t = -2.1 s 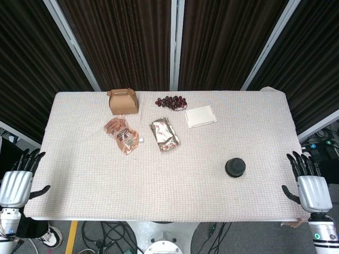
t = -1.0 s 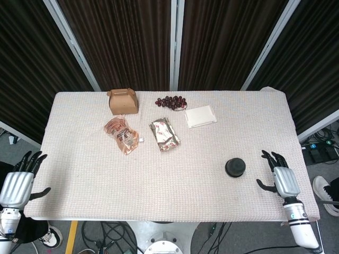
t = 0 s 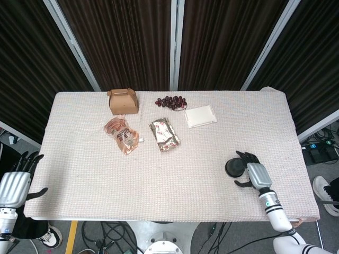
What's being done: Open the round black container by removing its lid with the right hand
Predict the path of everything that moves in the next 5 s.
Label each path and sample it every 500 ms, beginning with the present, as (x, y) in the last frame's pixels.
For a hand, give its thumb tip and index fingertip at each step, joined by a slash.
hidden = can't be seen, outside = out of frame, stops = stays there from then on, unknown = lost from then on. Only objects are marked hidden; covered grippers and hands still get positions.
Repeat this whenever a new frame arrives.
round black container lid: (236, 167) (236, 167) (236, 166) (236, 165) (238, 164) (240, 163) (235, 152) (235, 147) (228, 148) (212, 160) (209, 150)
round black container base with dice: (235, 168) (235, 168) (235, 168) (235, 167) (237, 166) (239, 164) (234, 153) (233, 148) (227, 148) (211, 160) (208, 150)
left hand: (47, 188)/(43, 155) (48, 188)/(44, 155) (45, 188)/(41, 154) (44, 187)/(39, 154) (45, 188)/(42, 155) (46, 189)/(43, 155) (48, 188)/(45, 155) (50, 189)/(49, 156) (53, 188)/(52, 155) stops
right hand: (235, 182)/(237, 155) (234, 178)/(236, 153) (233, 177)/(236, 156) (233, 176)/(236, 156) (235, 175)/(237, 155) (238, 173)/(239, 153) (231, 163)/(234, 141) (230, 159)/(233, 135) (226, 159)/(224, 136) (213, 170)/(207, 149) (207, 163)/(207, 135)

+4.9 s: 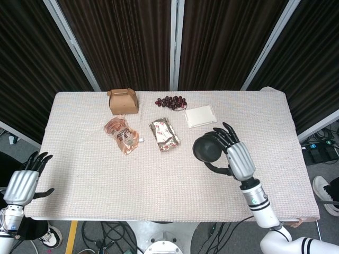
round black container lid: (207, 149) (222, 156) (191, 170) (196, 168) (221, 159) (210, 162) (226, 152) (209, 159) (237, 156) (227, 160) (227, 163)
round black container base with dice: (206, 149) (221, 156) (191, 171) (196, 168) (220, 159) (210, 162) (225, 153) (209, 159) (236, 157) (226, 161) (226, 164)
right hand: (205, 162)/(205, 134) (222, 167)/(219, 144) (193, 181)/(185, 160) (197, 179)/(191, 157) (220, 170)/(217, 147) (211, 173)/(206, 151) (225, 163)/(222, 141) (209, 170)/(205, 148) (236, 167)/(234, 145) (227, 170)/(224, 149) (227, 173)/(224, 153)

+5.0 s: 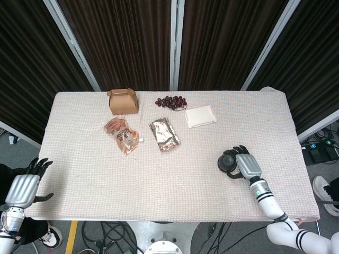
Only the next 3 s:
round black container lid: (227, 163) (227, 166) (227, 166) (227, 166) (227, 163) (232, 161) (247, 162)
right hand: (227, 173)/(224, 153) (229, 177)/(228, 154) (227, 176)/(225, 153) (227, 175)/(227, 156) (226, 173)/(227, 154) (232, 171)/(234, 151) (246, 172)/(253, 150)

